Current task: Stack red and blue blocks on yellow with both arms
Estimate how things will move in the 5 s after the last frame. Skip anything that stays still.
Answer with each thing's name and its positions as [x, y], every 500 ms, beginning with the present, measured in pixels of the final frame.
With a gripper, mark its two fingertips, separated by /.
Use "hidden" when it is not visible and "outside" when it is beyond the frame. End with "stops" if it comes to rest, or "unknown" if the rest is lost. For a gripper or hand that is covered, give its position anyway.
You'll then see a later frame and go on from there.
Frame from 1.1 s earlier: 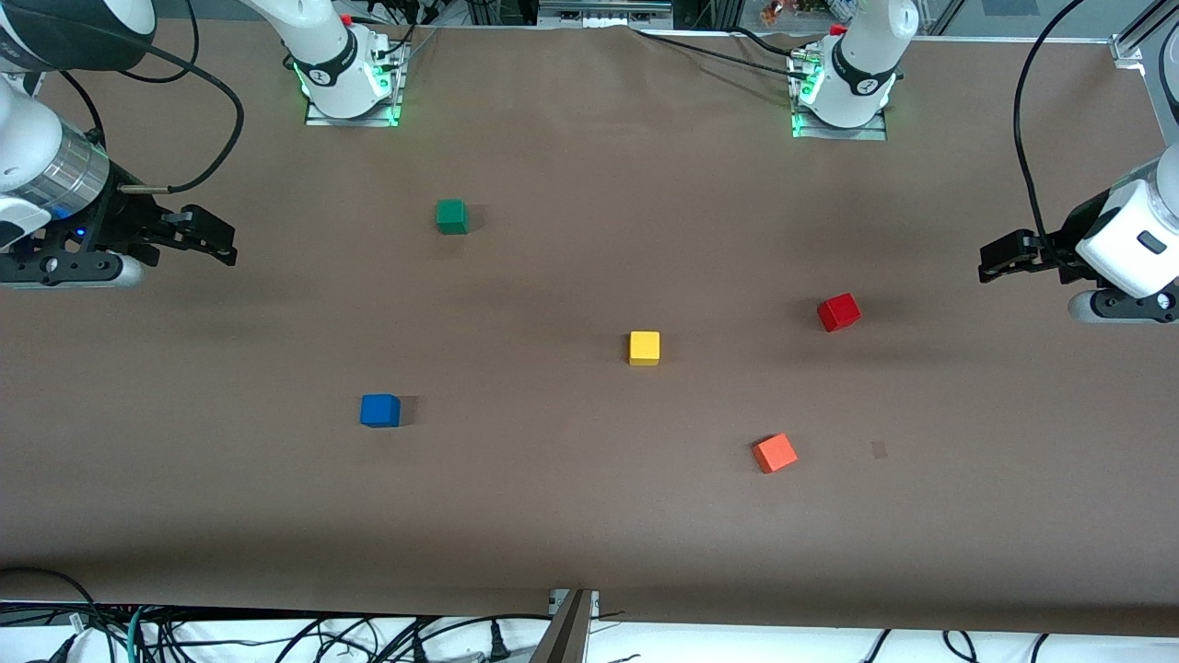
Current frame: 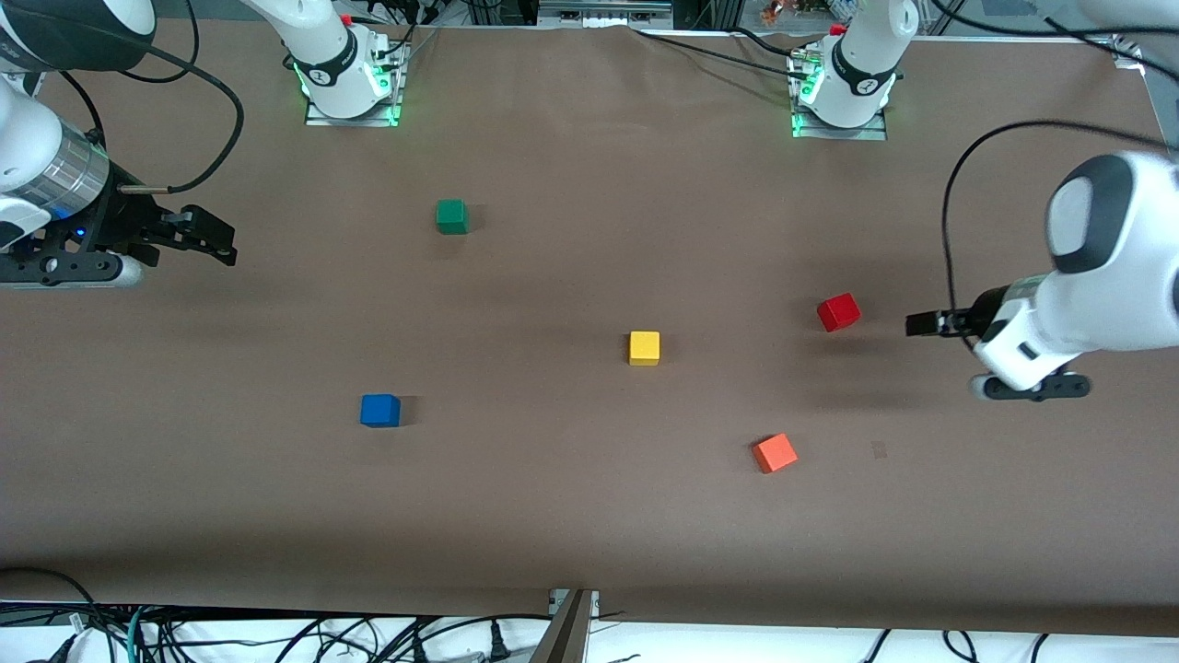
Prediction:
red block: [838, 311] [838, 311] [838, 313] [837, 315] [833, 318] [819, 325] [774, 322] hidden [674, 330] [647, 335] [645, 335]
robot's left gripper: [907, 330]/[966, 328] [845, 332]/[894, 326] [821, 316]/[865, 305] [823, 317]/[857, 305] [827, 317]/[852, 308] [809, 327]/[837, 321] [746, 316]/[779, 315] [683, 305]/[715, 309] [660, 326]/[692, 331] [634, 332]/[663, 339] [630, 330]/[660, 336]
robot's right gripper: [159, 260]/[230, 260] [157, 264]/[227, 264] [157, 267]/[228, 268] [162, 270]/[232, 270] [179, 284]/[248, 283] [243, 330]/[302, 324] [307, 360]/[358, 355] [338, 389]/[386, 386] [351, 412]/[396, 410] [359, 417]/[387, 416] [343, 398]/[374, 395]

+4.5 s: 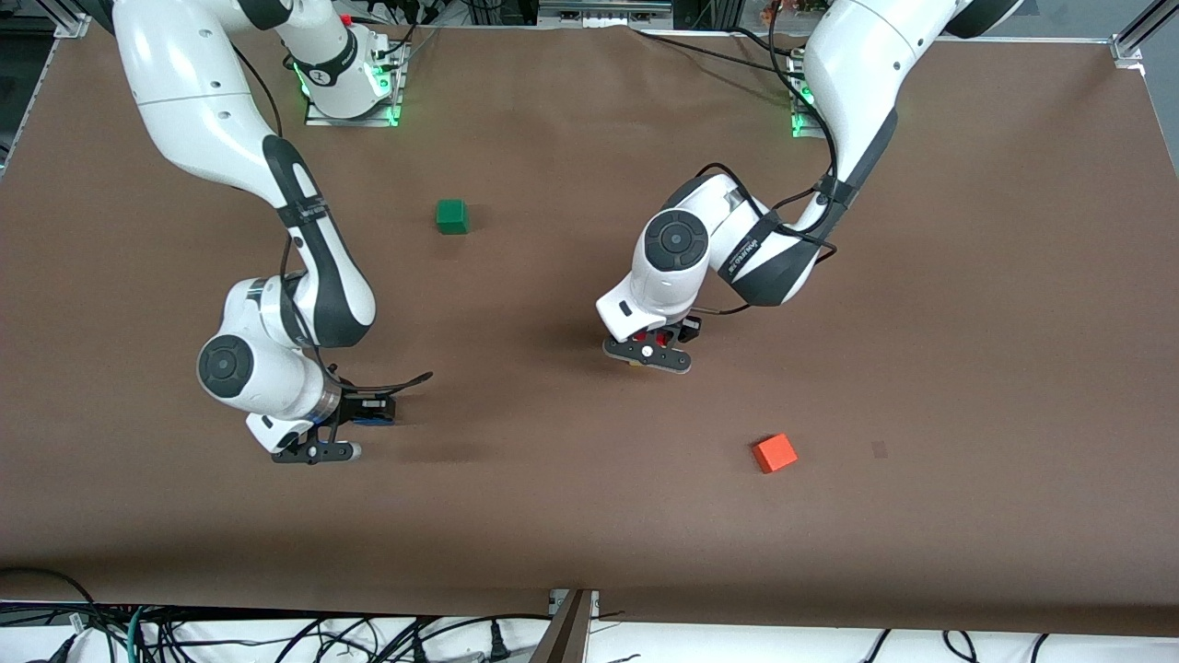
blue block: [374, 409] [375, 390] [377, 370] [396, 357] [476, 344] [542, 333] hidden hidden hidden hidden [650, 317]
robot's left gripper: [634, 332]/[663, 339] [630, 330]/[659, 336] [629, 330]/[660, 334] [631, 338]/[686, 342] [778, 372]/[845, 376] [973, 351]/[1044, 360] [975, 287]/[1053, 294] [993, 265]/[1068, 267] stops
robot's right gripper: [358, 416]/[386, 415] [343, 395]/[374, 392] [340, 370]/[374, 368] [369, 367]/[403, 366] [456, 345]/[490, 349] [572, 324]/[603, 331] [624, 322]/[654, 330] [630, 322]/[660, 330] [625, 321]/[667, 331] [556, 335]/[609, 355] [375, 338]/[434, 359]

